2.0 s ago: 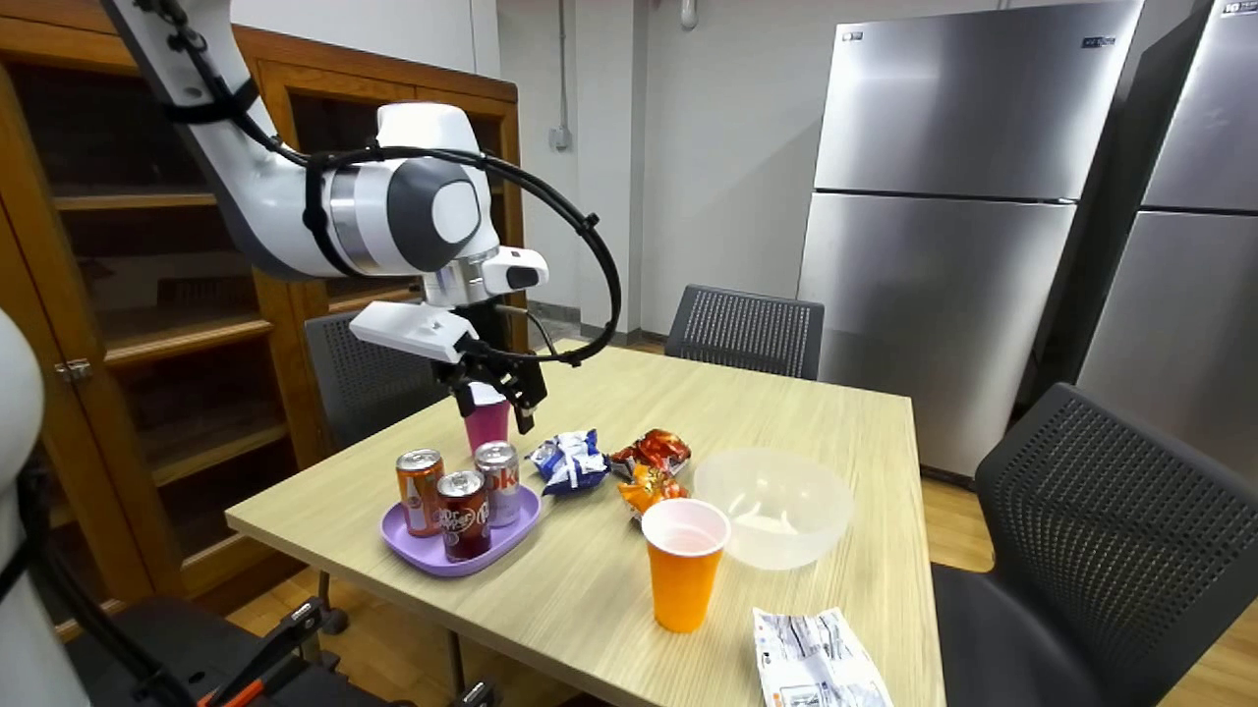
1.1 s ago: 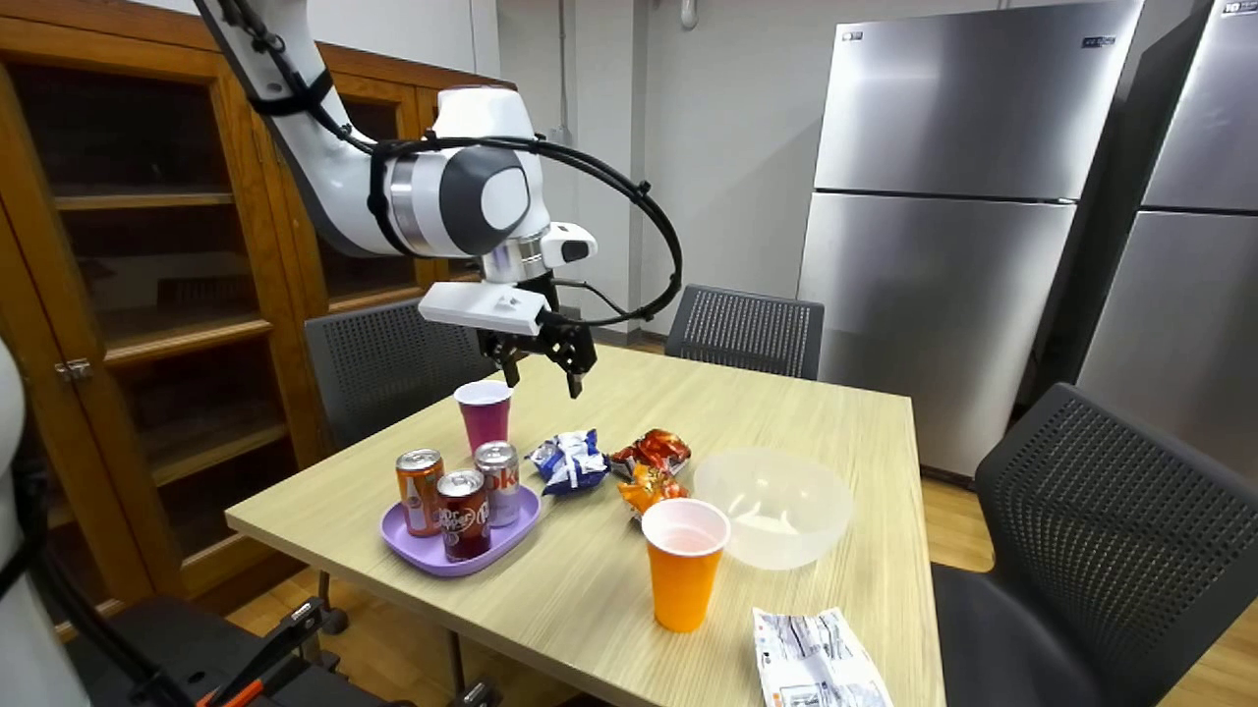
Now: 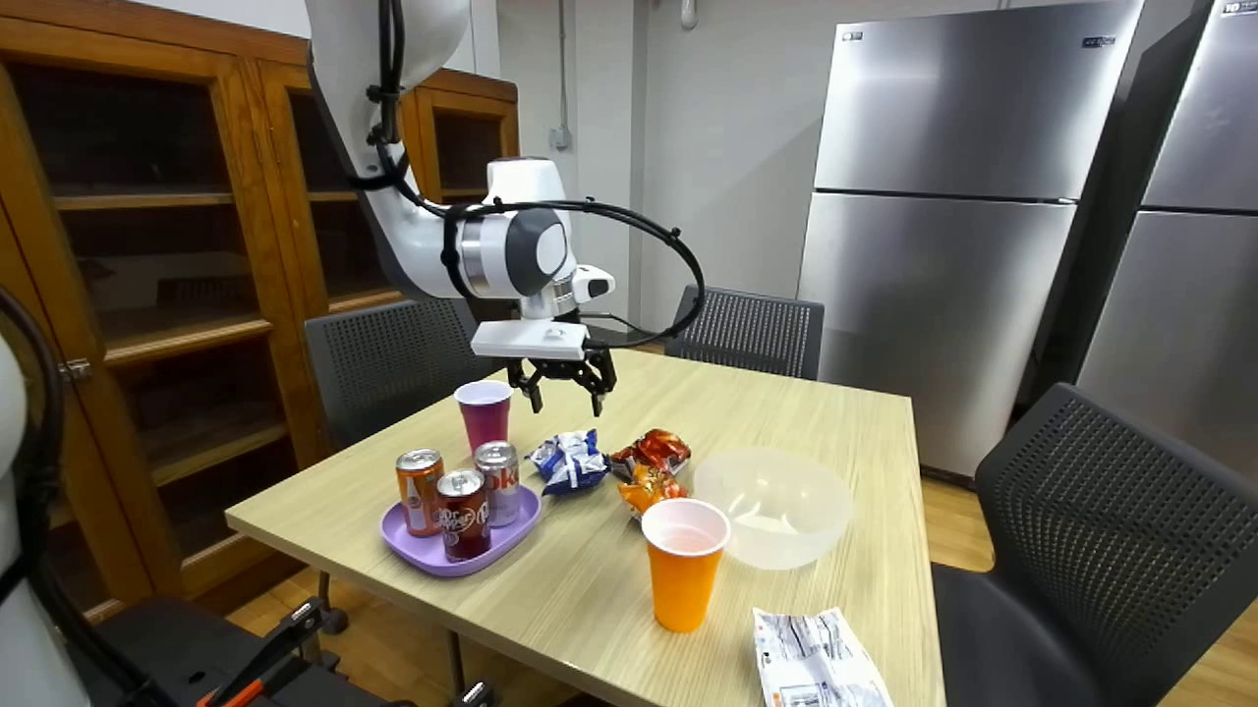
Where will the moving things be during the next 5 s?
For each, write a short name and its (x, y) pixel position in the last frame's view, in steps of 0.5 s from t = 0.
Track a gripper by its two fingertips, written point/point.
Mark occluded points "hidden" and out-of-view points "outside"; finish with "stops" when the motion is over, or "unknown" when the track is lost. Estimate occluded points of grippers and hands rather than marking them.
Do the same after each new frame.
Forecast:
blue and white snack bag: (568, 462) (568, 462) (568, 462) (569, 462) (574, 463) (580, 464) (580, 462) (582, 438) (591, 405) (613, 386) (656, 395)
gripper: (596, 411)/(539, 410) (605, 423)/(549, 428) (604, 429)/(550, 438) (600, 433)/(546, 445) (593, 441)/(559, 449) (576, 447)/(574, 448) (576, 447)/(575, 447) (576, 423)/(576, 423) (581, 385)/(581, 385) (606, 366)/(606, 366) (655, 377)/(654, 377)

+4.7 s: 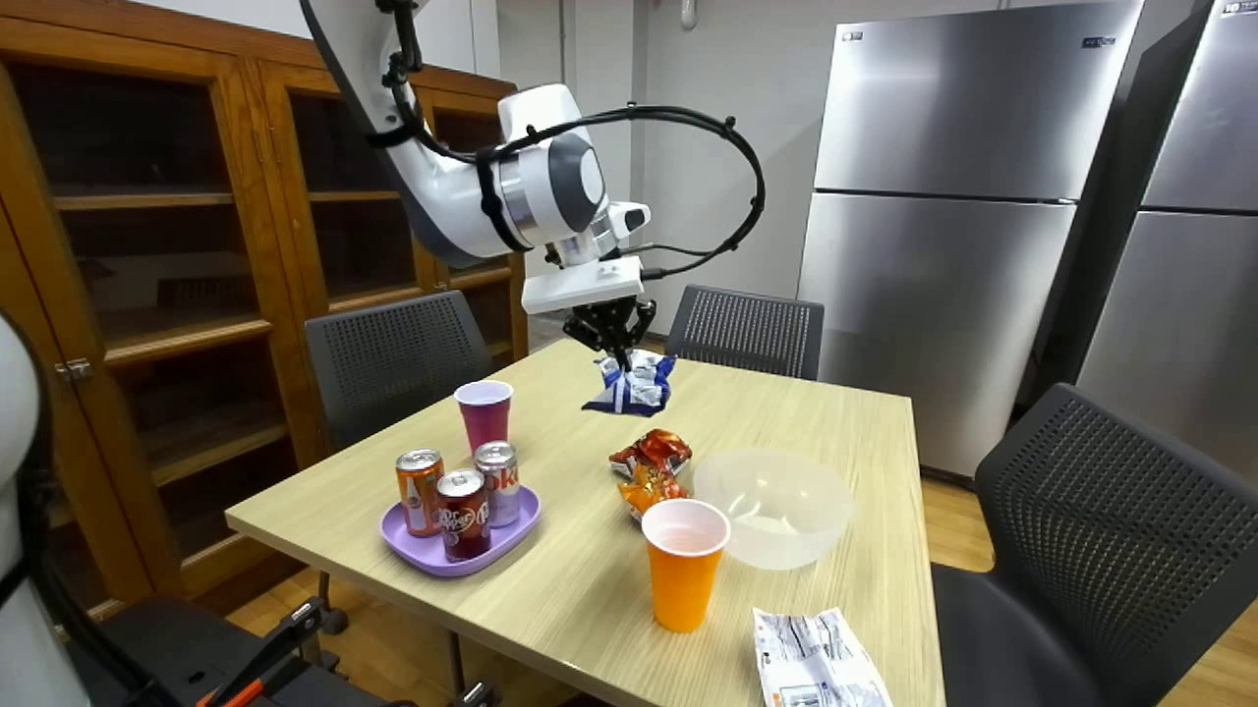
blue and white snack bag: (631, 385) (679, 403) (722, 427) (758, 461) (771, 484) (776, 503) (782, 515) stops
gripper: (628, 368)/(627, 368) (675, 386)/(674, 386) (716, 409)/(716, 409) (754, 439)/(753, 439) (767, 463)/(766, 463) (770, 486)/(770, 486) (767, 508)/(767, 508) (768, 515)/(767, 515) (782, 517)/(759, 509) (799, 481)/(747, 466) (766, 431)/(713, 418)

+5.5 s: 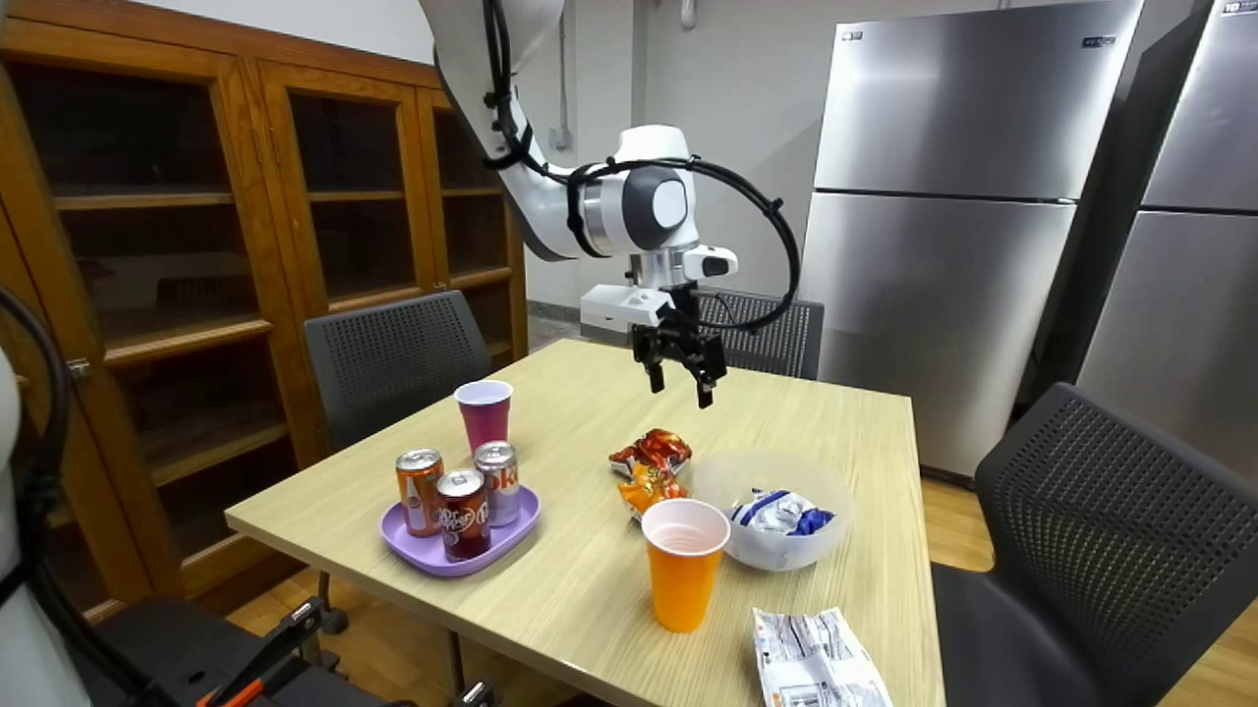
red snack bag: (651, 458) (651, 458) (651, 458) (651, 458) (651, 458) (651, 458) (651, 454) (653, 447) (654, 441) (674, 414) (700, 407)
gripper: (705, 406)/(659, 393) (682, 403)/(637, 390) (682, 416)/(638, 403) (674, 424)/(631, 412) (663, 432)/(622, 419) (660, 438)/(619, 425) (648, 444)/(628, 437) (639, 443)/(639, 442) (643, 432)/(642, 432) (663, 400)/(662, 400) (693, 382)/(693, 382)

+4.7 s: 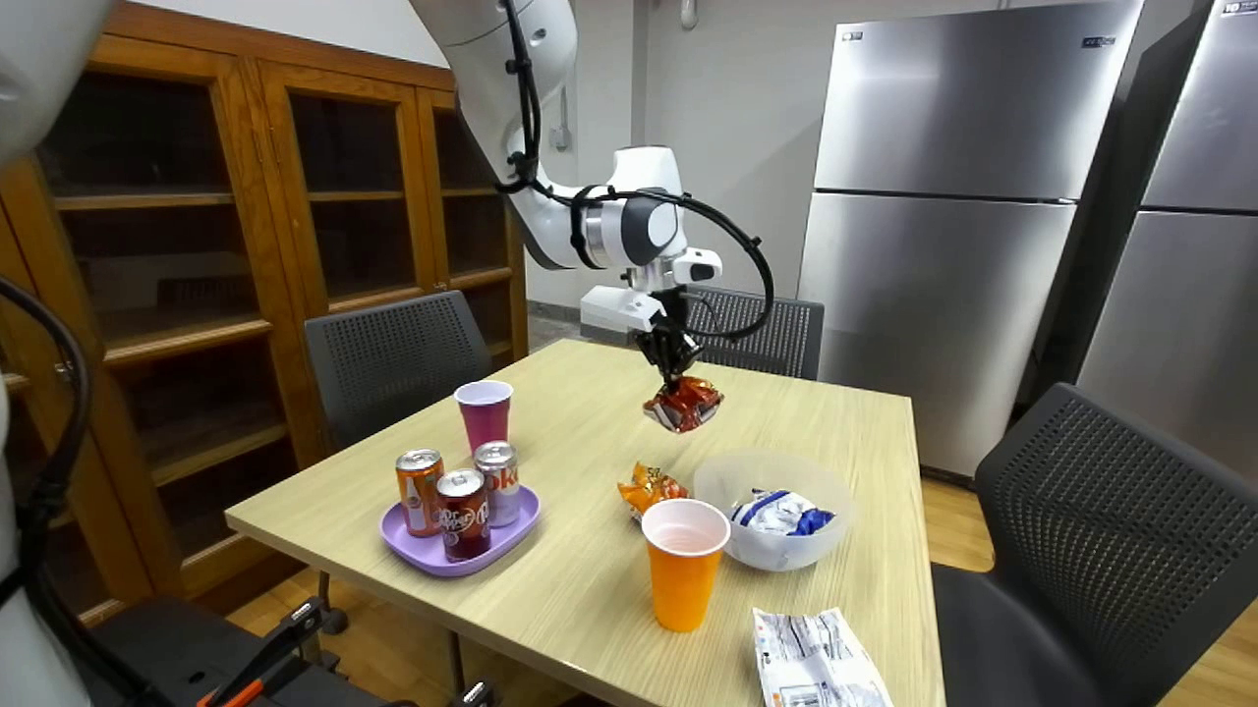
red snack bag: (682, 405) (710, 408) (737, 412) (755, 436) (761, 458) (763, 477) (763, 481) stops
gripper: (673, 392)/(673, 392) (702, 381)/(701, 381) (724, 397)/(724, 397) (743, 420)/(742, 420) (748, 450)/(748, 449) (746, 467)/(746, 466) (747, 472)/(746, 472) (753, 477)/(737, 470) (757, 463)/(715, 444) (728, 445)/(680, 426) (698, 442)/(645, 426)

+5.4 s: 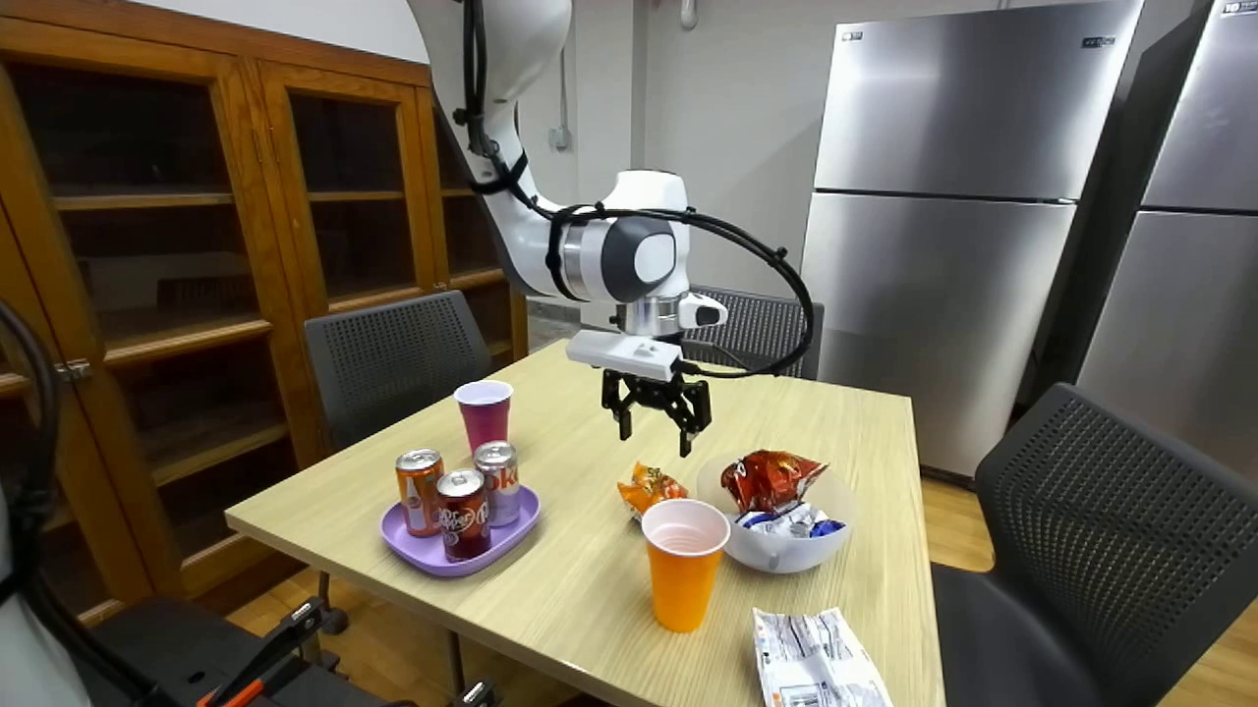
orange snack bag: (653, 493) (653, 493) (653, 493) (653, 493) (653, 494) (650, 495) (647, 489) (658, 472) (682, 449) (706, 426) (730, 426)
gripper: (684, 453)/(627, 440) (682, 467)/(622, 454) (681, 480)/(622, 466) (680, 481)/(622, 467) (673, 486)/(629, 474) (656, 489)/(644, 486) (649, 482)/(648, 482) (655, 450)/(654, 450) (674, 410)/(673, 409) (704, 400)/(702, 400) (737, 408)/(735, 408)

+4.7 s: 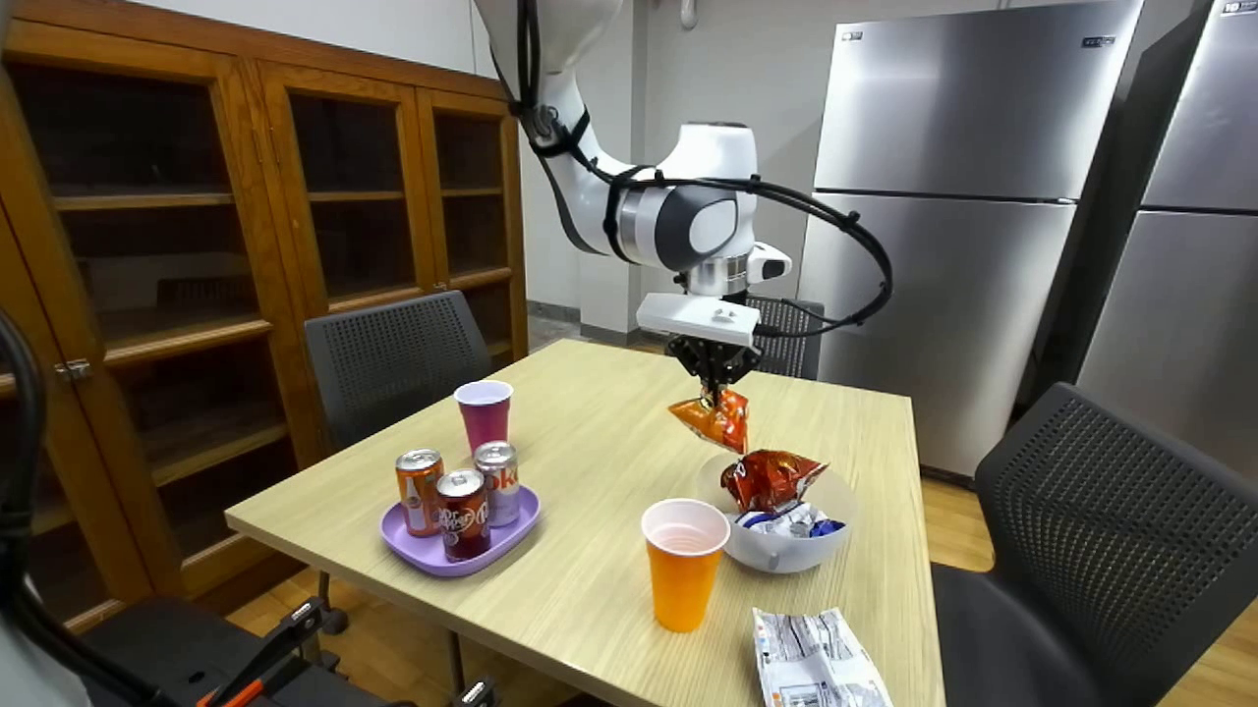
orange snack bag: (714, 418) (736, 430) (757, 444) (759, 463) (760, 483) (761, 495) stops
gripper: (715, 403)/(714, 402) (746, 410)/(745, 410) (759, 425)/(758, 424) (766, 444)/(764, 444) (762, 464)/(761, 464) (764, 479)/(762, 479) (761, 485)/(760, 484) (762, 485)/(758, 484) (780, 485)/(739, 474) (801, 463)/(733, 447) (817, 465)/(747, 448)

